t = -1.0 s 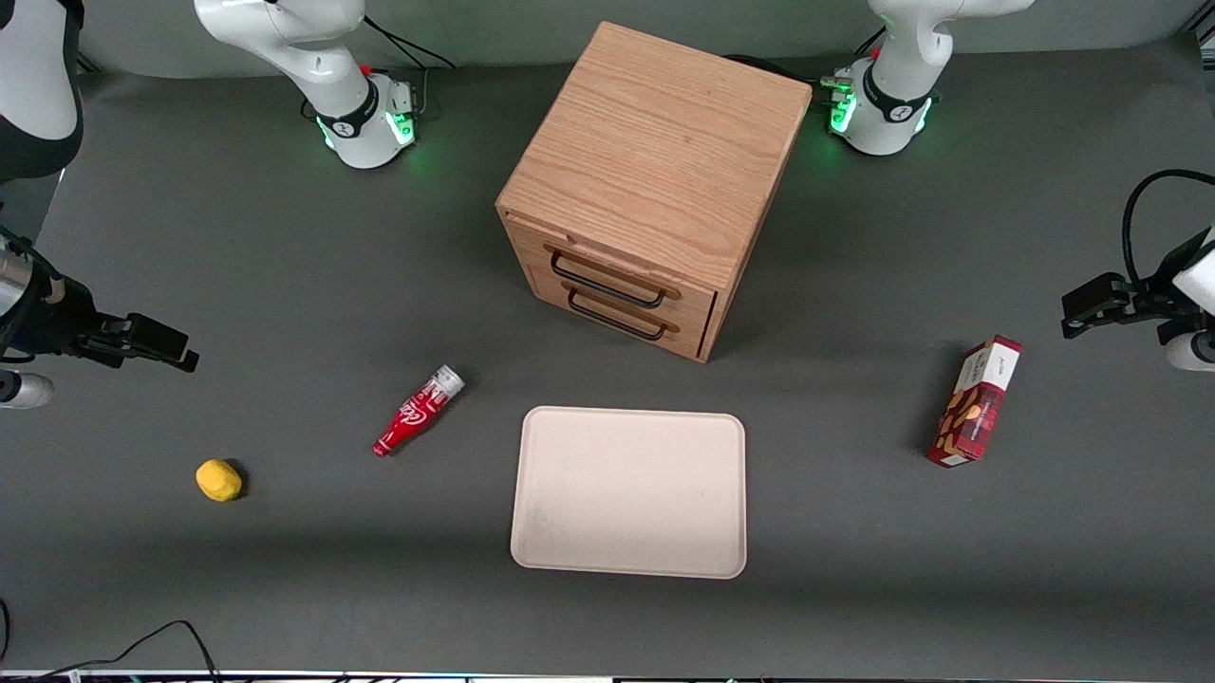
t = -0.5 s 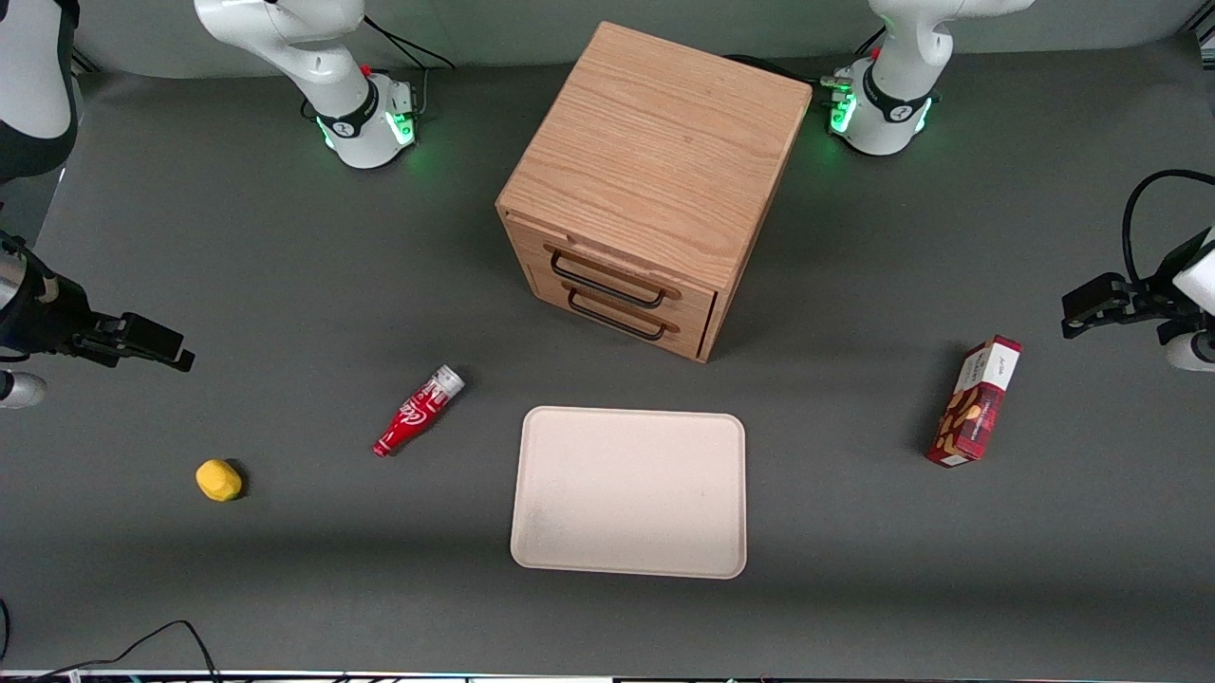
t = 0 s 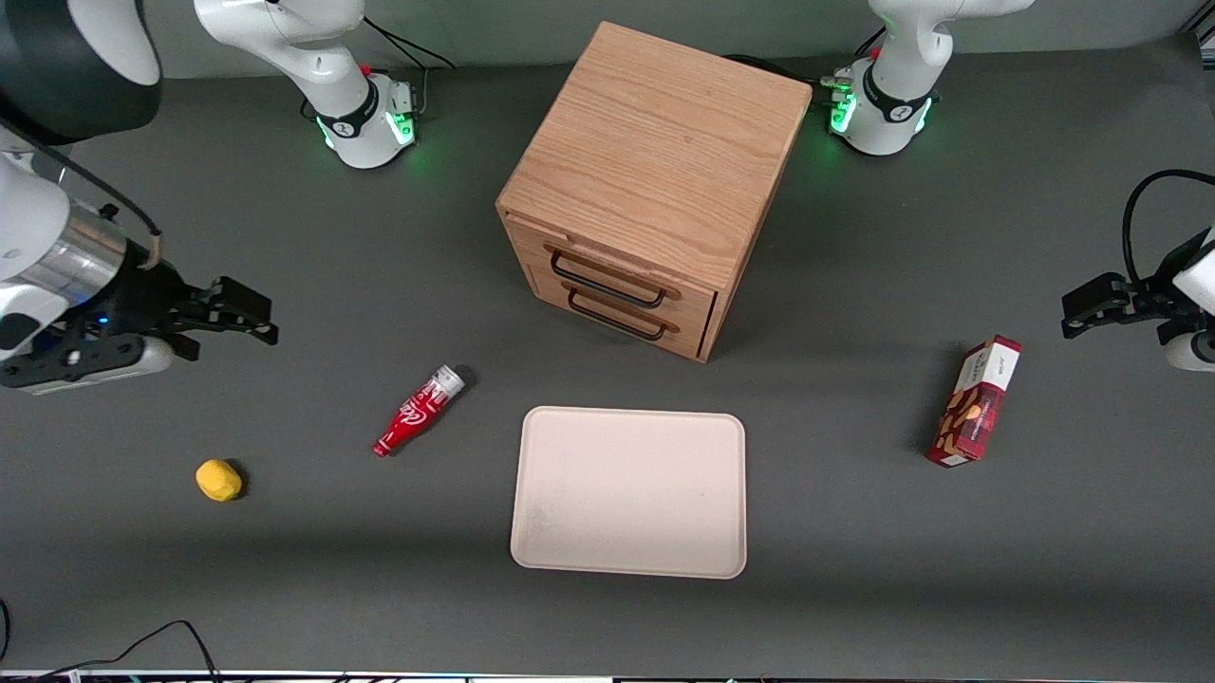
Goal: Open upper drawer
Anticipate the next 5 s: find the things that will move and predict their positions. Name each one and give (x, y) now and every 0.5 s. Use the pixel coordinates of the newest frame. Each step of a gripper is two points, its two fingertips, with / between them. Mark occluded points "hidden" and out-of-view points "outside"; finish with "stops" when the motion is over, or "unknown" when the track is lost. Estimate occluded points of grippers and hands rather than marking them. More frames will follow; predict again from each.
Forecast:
wooden upper drawer with black handle: (647, 193) (647, 193) (647, 193) (647, 193) (647, 193) (647, 193) (647, 193) (647, 193) (642, 204) (625, 237) (602, 286)
gripper: (202, 354)/(274, 338) (320, 344)/(391, 308) (463, 324)/(517, 273) (544, 342)/(583, 283) (575, 344)/(604, 284) (580, 342)/(605, 284) (583, 342)/(607, 284) (593, 342)/(617, 286) (587, 360)/(612, 305) (556, 394)/(585, 340) (517, 442)/(552, 388)

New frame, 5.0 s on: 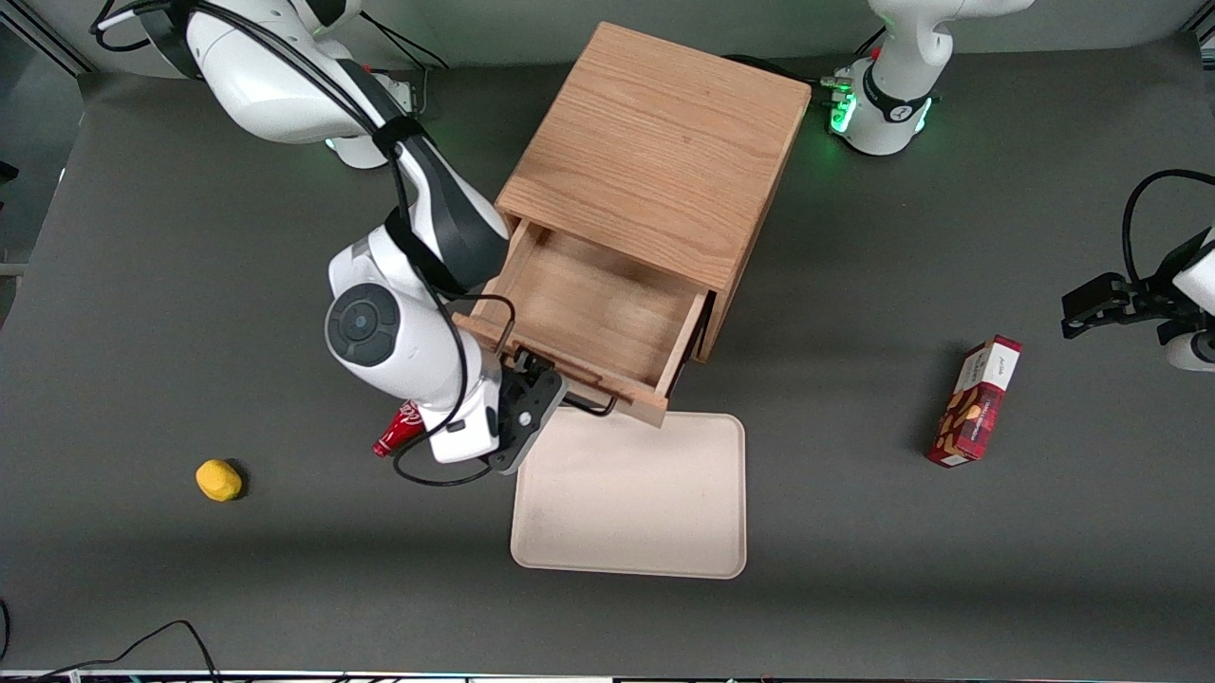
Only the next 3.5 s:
wooden upper drawer with black handle: (600, 290) (580, 333) (573, 345) stops
gripper: (513, 447)/(548, 393) (463, 488)/(506, 434) (434, 505)/(482, 452) (335, 467)/(397, 414) (118, 404)/(194, 359) (67, 278)/(144, 267) (71, 239)/(143, 237) (38, 282)/(117, 284)

